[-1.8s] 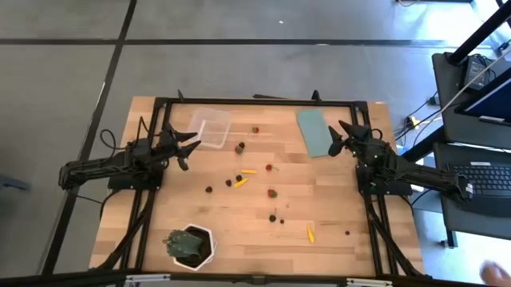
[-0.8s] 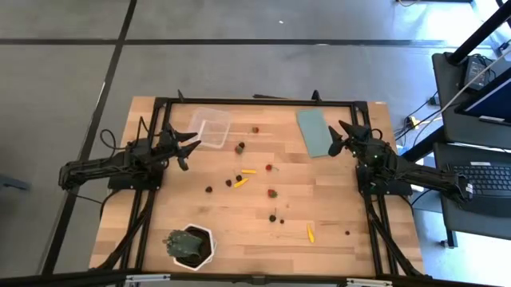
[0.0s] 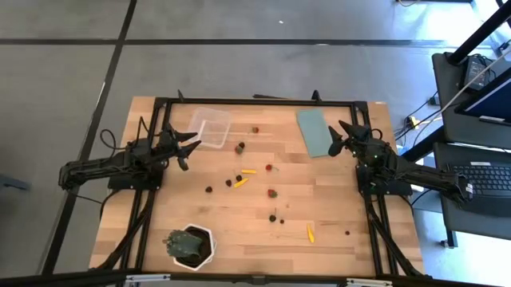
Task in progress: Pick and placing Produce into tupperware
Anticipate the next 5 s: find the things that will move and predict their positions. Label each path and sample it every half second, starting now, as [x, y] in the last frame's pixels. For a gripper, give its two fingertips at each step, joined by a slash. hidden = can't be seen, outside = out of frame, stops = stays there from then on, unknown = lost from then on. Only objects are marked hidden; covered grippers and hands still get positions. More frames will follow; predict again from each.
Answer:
robot's right gripper: [330, 126]/[339, 121] [330, 126]/[339, 121] [330, 126]/[339, 121] [330, 126]/[339, 121] [329, 127]/[337, 122] [322, 134]/[330, 126] [323, 137]/[329, 125] [319, 148]/[324, 132] [318, 189]/[325, 174] [313, 200]/[325, 190] [310, 201]/[322, 190]

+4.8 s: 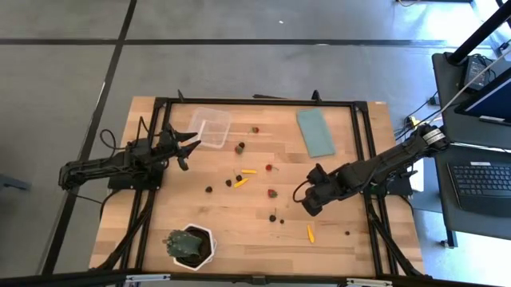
robot's left gripper: [198, 134]/[201, 141] [198, 134]/[201, 141] [198, 133]/[201, 144] [197, 142]/[197, 156] [206, 165]/[204, 177] [210, 177]/[208, 190] [209, 183]/[209, 196] [207, 180]/[208, 193] [206, 181]/[208, 193] [209, 181]/[210, 193] [210, 183]/[212, 194]
robot's right gripper: [310, 202]/[322, 191] [309, 201]/[321, 190] [301, 186]/[314, 177] [297, 172]/[309, 163] [297, 171]/[308, 160] [291, 172]/[300, 159] [290, 186]/[295, 170] [286, 191]/[289, 174] [283, 187]/[288, 170] stops

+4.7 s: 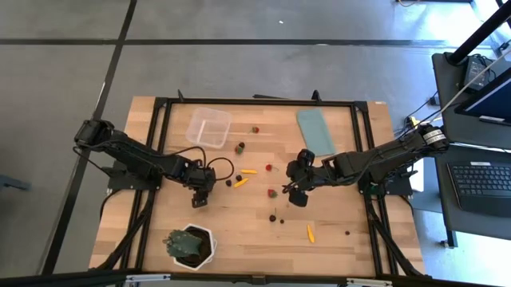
robot's left gripper: [206, 182]/[208, 194] [209, 185]/[210, 195] [208, 187]/[209, 195] [210, 190]/[210, 193] [220, 175]/[221, 180] [211, 135]/[213, 139] [209, 123]/[212, 126] [212, 131]/[215, 135] [215, 130]/[218, 135] [226, 155]/[226, 161] [226, 173]/[225, 184]

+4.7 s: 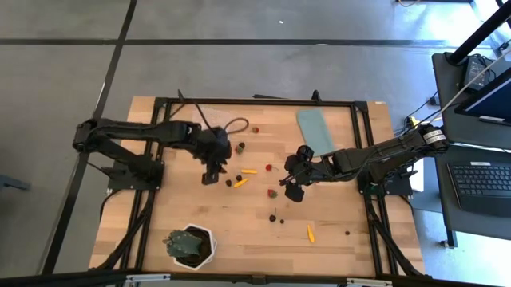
robot's left gripper: [226, 165]/[225, 173] [227, 177]/[226, 189] [229, 179]/[226, 189] [231, 178]/[227, 186] [231, 180]/[228, 187] [230, 181]/[226, 188] [227, 183]/[225, 187] [217, 153]/[217, 157] [207, 122]/[210, 126] [214, 128]/[216, 131] [217, 133]/[220, 137]

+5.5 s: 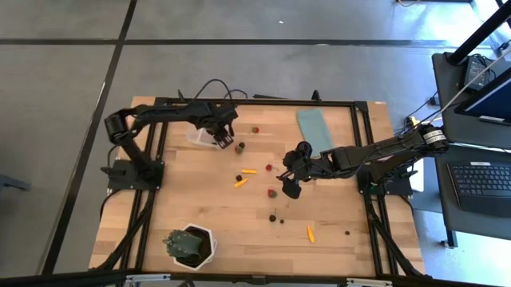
robot's left gripper: [218, 129]/[222, 134] [234, 138]/[235, 145] [237, 162]/[237, 174] [237, 167]/[235, 178] [241, 172]/[237, 182] [241, 175]/[237, 185] [238, 175]/[235, 184] [238, 177]/[236, 182] [238, 177]/[236, 181] [234, 175]/[232, 180] [229, 149]/[229, 154]

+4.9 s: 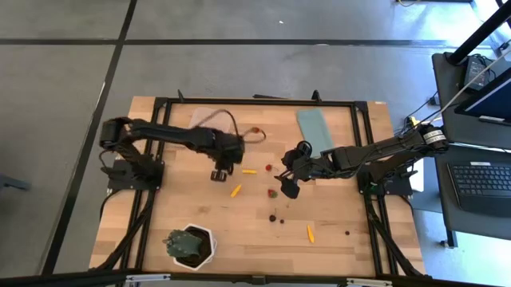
robot's left gripper: [231, 159]/[230, 164] [216, 124]/[218, 128] [213, 126]/[217, 130] [217, 128]/[222, 134] [226, 163]/[229, 170] [237, 182]/[240, 187] [238, 186]/[243, 193] [234, 185]/[240, 193] [234, 190]/[239, 196] [233, 190]/[234, 192] [232, 186]/[232, 186]

